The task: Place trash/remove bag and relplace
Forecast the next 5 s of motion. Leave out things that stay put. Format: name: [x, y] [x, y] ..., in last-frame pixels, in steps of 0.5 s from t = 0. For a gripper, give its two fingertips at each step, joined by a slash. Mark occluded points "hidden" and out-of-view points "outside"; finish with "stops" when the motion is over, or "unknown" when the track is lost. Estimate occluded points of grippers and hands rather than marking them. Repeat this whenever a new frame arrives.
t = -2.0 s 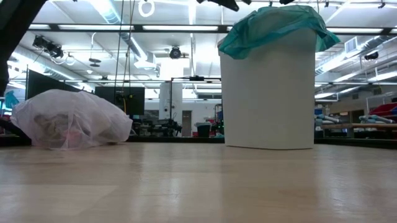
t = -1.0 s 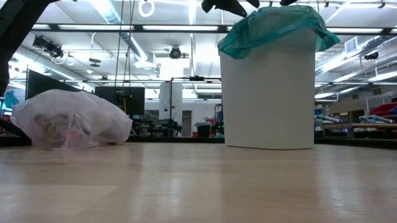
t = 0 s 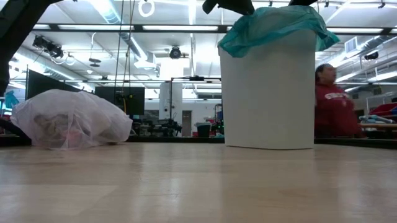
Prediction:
teal plastic bin liner: [276, 29] [276, 29] [273, 28] [270, 29] [270, 28] [274, 29] [277, 30] [280, 31] [283, 30] stops
white trash bin: [269, 84] [269, 84] [269, 84] [269, 84] [269, 84] [273, 84] [276, 83] [279, 83] stops
robot's left gripper: [249, 14]/[253, 11] [252, 7]/[253, 6] [234, 19]/[234, 19] [221, 33]/[221, 33] [220, 39]/[220, 39] [217, 58]/[217, 58] [218, 59]/[218, 59] [223, 77]/[223, 77] [227, 75]/[228, 75] stops
robot's right gripper: [283, 9]/[283, 9] [285, 11]/[285, 11] [283, 14]/[283, 14] [274, 34]/[274, 34] [279, 42]/[279, 42] [279, 50]/[279, 50] [282, 61]/[282, 61] [293, 56]/[293, 56] [297, 56]/[297, 56] [298, 50]/[300, 54] [305, 46]/[307, 50]

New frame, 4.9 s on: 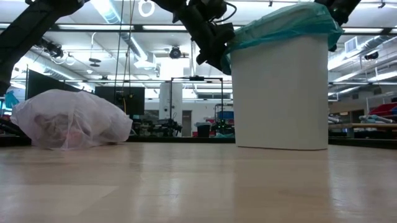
robot's left gripper: [230, 74]/[231, 73] [226, 77]/[226, 77] [232, 85]/[233, 84] [232, 87]/[232, 87] [231, 87]/[232, 87] [230, 86]/[231, 85] [228, 89]/[228, 89] [229, 87]/[229, 87] [236, 81]/[236, 80] stops
robot's right gripper: [305, 47]/[308, 52] [309, 52]/[311, 55] [311, 67]/[312, 68] [305, 60]/[306, 61] [303, 59]/[306, 63] [303, 55]/[306, 59] [335, 45]/[337, 49] [351, 25]/[355, 29] [346, 6]/[347, 12] [349, 20]/[350, 23] [349, 14]/[349, 14]

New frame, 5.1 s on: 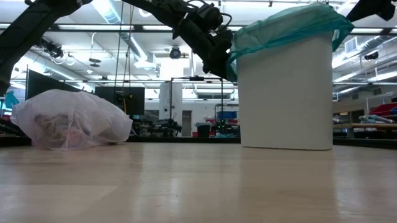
teal plastic bin liner: [287, 34] [286, 35] [282, 39] [281, 43] stops
robot's left gripper: [234, 81]/[237, 80] [236, 79]/[239, 78] [237, 92]/[241, 91] [236, 104]/[240, 103] [235, 103]/[239, 102] [231, 100]/[235, 99] [227, 89]/[230, 86] outside [171, 12]/[169, 2] [174, 35]/[171, 26] [155, 40]/[150, 30]
robot's right gripper: [348, 11]/[348, 11] [342, 37]/[342, 37] [331, 54]/[331, 54] [329, 63]/[329, 63] [329, 64]/[329, 64] [348, 54]/[348, 54] [343, 24]/[343, 24] outside outside [358, 43]/[358, 43] [355, 73]/[355, 73]

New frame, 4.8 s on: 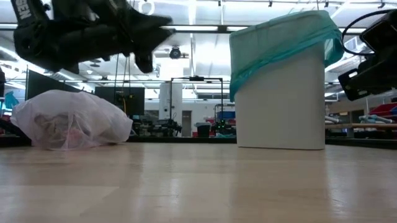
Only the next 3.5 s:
robot's left gripper: [177, 33]/[174, 23] [136, 53]/[131, 43] outside [91, 9]/[87, 5] [94, 11]/[90, 7] stops
robot's right gripper: [359, 68]/[359, 68] [352, 75]/[352, 75] [355, 79]/[354, 79] stops

